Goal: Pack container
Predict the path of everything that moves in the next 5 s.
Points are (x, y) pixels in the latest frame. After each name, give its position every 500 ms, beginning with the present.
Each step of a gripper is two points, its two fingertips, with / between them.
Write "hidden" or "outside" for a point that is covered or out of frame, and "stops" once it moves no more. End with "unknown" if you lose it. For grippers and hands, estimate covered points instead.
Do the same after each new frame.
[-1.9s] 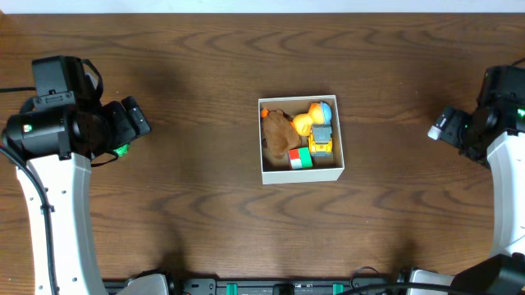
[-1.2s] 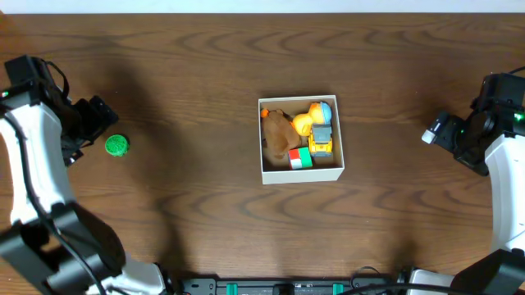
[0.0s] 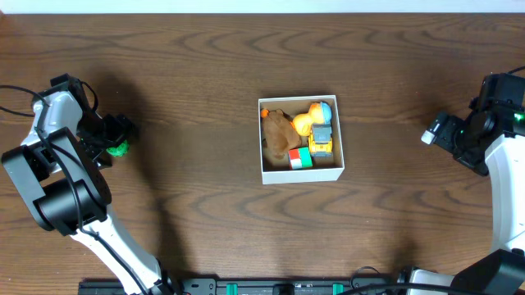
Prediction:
green round plastic toy: (116, 145) (118, 146) (117, 146) (113, 143) (113, 143) (112, 143) (112, 143) (113, 141) (118, 129) hidden hidden
left gripper: (135, 134)/(107, 165) (130, 141)/(114, 160) (130, 145)/(119, 157) (125, 133)/(104, 154) (127, 126)/(98, 153) (128, 126)/(99, 154) (129, 130)/(100, 157) (124, 134)/(106, 152) (129, 122)/(110, 140) (164, 104)/(146, 120) (272, 132)/(254, 141)

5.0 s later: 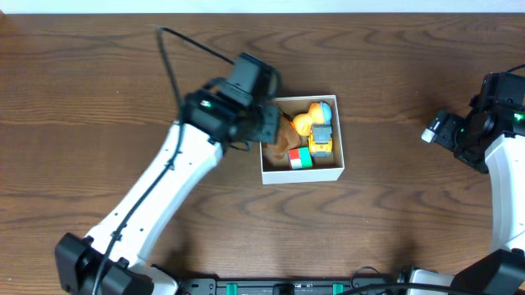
left gripper: (272, 132)/(254, 141) (290, 159)/(266, 154) (237, 132)/(201, 137) (184, 105)/(135, 120) (179, 125)/(126, 136) (177, 155)/(125, 163) (177, 186)/(125, 193) (176, 199)/(125, 205) stops
right gripper: (427, 137)/(471, 163) (427, 137)/(471, 163) (409, 122)/(454, 143) (391, 107)/(438, 123) (411, 129)/(459, 147) (412, 156)/(460, 173) (409, 184)/(457, 201) (407, 196)/(455, 211) (405, 170)/(455, 178) (397, 154)/(449, 154) (385, 162)/(435, 157)

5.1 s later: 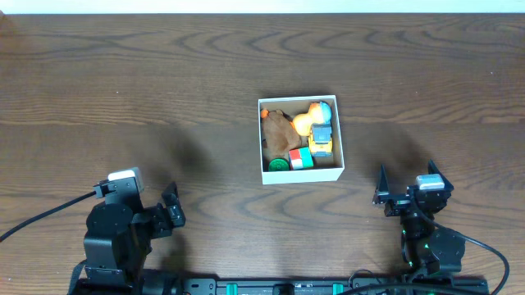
left gripper: (176, 199)/(125, 205) (176, 199)/(125, 205) (175, 199)/(123, 204) (170, 191)/(117, 197) (166, 164)/(114, 171) (175, 157)/(125, 162) (181, 162)/(134, 166) stops

